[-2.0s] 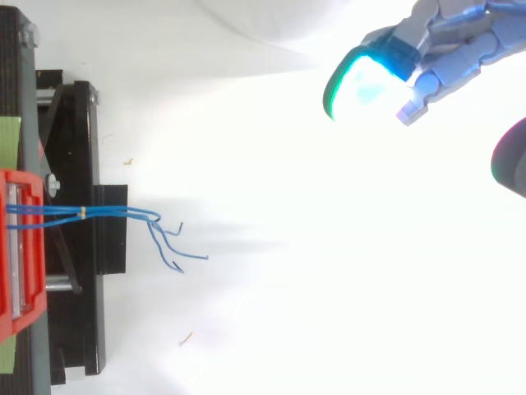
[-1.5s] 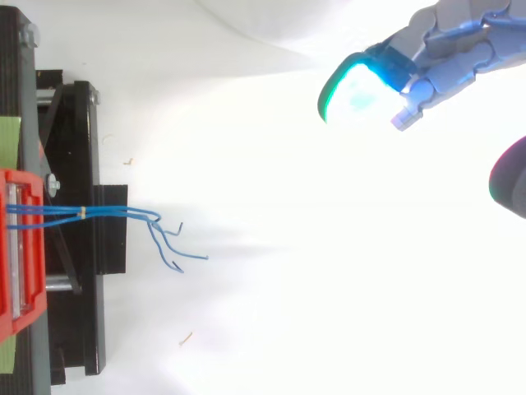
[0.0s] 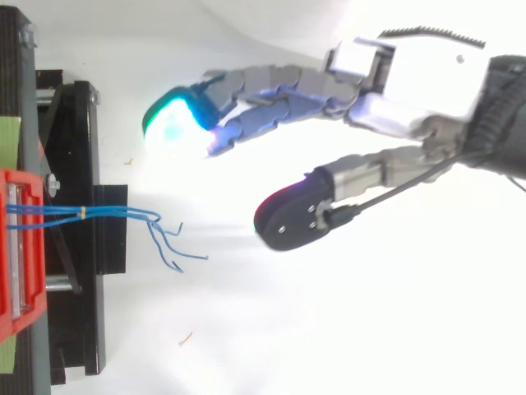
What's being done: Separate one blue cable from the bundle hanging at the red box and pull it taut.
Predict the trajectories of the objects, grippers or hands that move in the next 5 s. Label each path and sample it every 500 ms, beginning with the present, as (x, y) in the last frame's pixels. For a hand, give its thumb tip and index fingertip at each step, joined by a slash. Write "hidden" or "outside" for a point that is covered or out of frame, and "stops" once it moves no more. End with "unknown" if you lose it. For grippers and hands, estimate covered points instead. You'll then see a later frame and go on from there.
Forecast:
blue cable with yellow band: (107, 216) (107, 216) (110, 216) (117, 222) (127, 221) (136, 219) (142, 222) (140, 230) (138, 234) (142, 242) (143, 249)
blue cable with white band: (105, 209) (105, 209) (106, 210) (109, 215) (117, 213) (124, 212) (128, 216) (128, 221) (128, 224) (130, 231) (131, 237)
plain blue cable: (114, 214) (114, 214) (116, 214) (122, 221) (132, 220) (142, 218) (147, 222) (147, 227) (144, 229) (148, 236) (150, 241)
five-fingered robot hand: (256, 225)/(155, 149) (199, 260)/(124, 204) (182, 267)/(101, 219) (170, 270)/(84, 235) (166, 256)/(86, 241) (160, 246)/(105, 247) (156, 243)/(119, 255) (159, 258)/(127, 261) (155, 258)/(130, 264) (161, 263)/(139, 273) (162, 271)/(145, 280)

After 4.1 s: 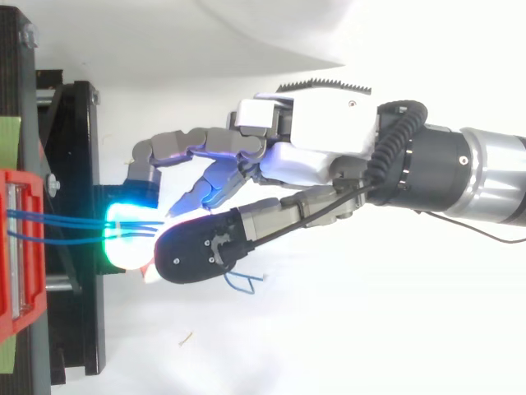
blue cable with yellow band: (138, 235) (143, 244) (142, 251) (142, 255) (148, 261) (151, 267) (161, 280) (160, 283) (148, 272) (146, 269) (143, 266)
blue cable with white band: (128, 224) (131, 233) (131, 237) (131, 240) (133, 244) (134, 246) (136, 240) (137, 232) stops
plain blue cable: (143, 230) (150, 237) (149, 242) (148, 245) (151, 248) (153, 250) (150, 244) (152, 237) (155, 234) (149, 236) (144, 235)
five-fingered robot hand: (154, 258)/(130, 264) (163, 264)/(141, 276) (161, 273)/(145, 281) (159, 281)/(148, 285) (159, 285)/(149, 287) (163, 295)/(152, 289) (177, 314)/(159, 285) (178, 297)/(163, 279) (162, 256)/(162, 276) (155, 271)/(160, 273) (165, 297)/(157, 267)

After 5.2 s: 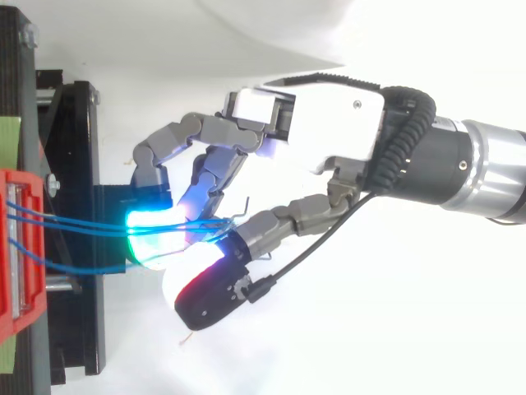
blue cable with yellow band: (141, 263) (140, 257) (140, 275) (129, 292) (103, 306) (101, 303) (98, 302) (93, 303) stops
blue cable with white band: (136, 229) (134, 225) (135, 227) (133, 224) (131, 220) stops
plain blue cable: (143, 234) (150, 231) (155, 230) (145, 229) (140, 225) stops
five-fingered robot hand: (171, 306)/(156, 264) (148, 263)/(153, 260) (159, 288)/(153, 258) (171, 302)/(153, 257) (163, 285)/(147, 253) (162, 287)/(148, 253) (157, 273)/(148, 254) (148, 263)/(150, 256) (159, 277)/(150, 252) (148, 258)/(153, 251) (154, 263)/(155, 251)

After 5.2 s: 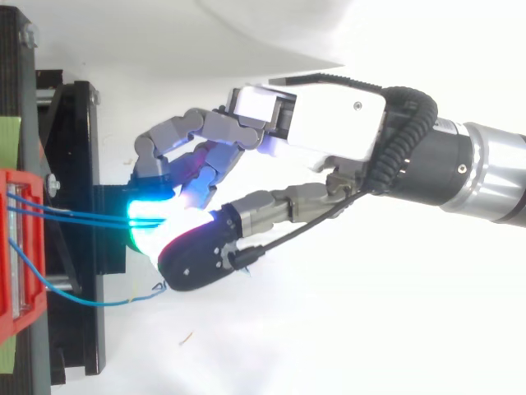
blue cable with yellow band: (93, 303) (93, 303) (93, 303) (93, 303) (91, 307) (87, 315) (88, 307) stops
blue cable with white band: (133, 219) (135, 221) (136, 216) (138, 210) (137, 213) (136, 221) (131, 235) (130, 236) (131, 240) stops
plain blue cable: (141, 226) (141, 227) (142, 226) (143, 224) (141, 235) (136, 254) (134, 247) (137, 240) (138, 241) (136, 243) (135, 246)
five-fingered robot hand: (156, 265)/(156, 251) (148, 251)/(157, 250) (151, 245)/(158, 247) (153, 239)/(159, 245) (156, 250)/(159, 245) (158, 274)/(159, 247) (168, 290)/(159, 248) (160, 272)/(159, 248) (161, 275)/(160, 248) (166, 268)/(164, 249) (167, 277)/(164, 252)

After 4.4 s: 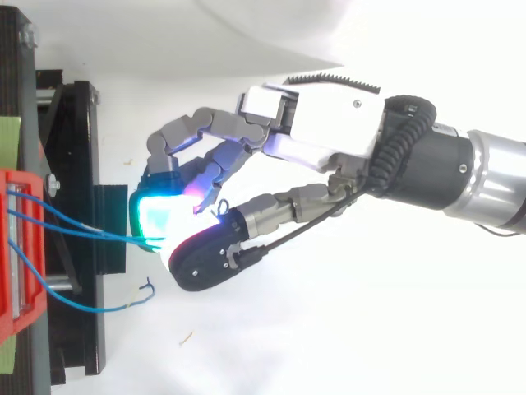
blue cable with white band: (131, 240) (131, 242) (131, 244) (131, 242) (133, 241) (125, 249) (116, 259) (111, 265) stops
plain blue cable: (136, 242) (135, 245) (134, 248) (134, 249) (134, 251) (137, 247) (141, 243) (144, 240) (146, 241) (149, 240) (154, 242)
five-fingered robot hand: (166, 266)/(164, 249) (167, 276)/(164, 252) (168, 285)/(164, 254) (166, 284)/(162, 255) (167, 287)/(163, 256) (165, 281)/(163, 257) (161, 273)/(163, 257) (160, 268)/(164, 258) (162, 270)/(166, 258) stops

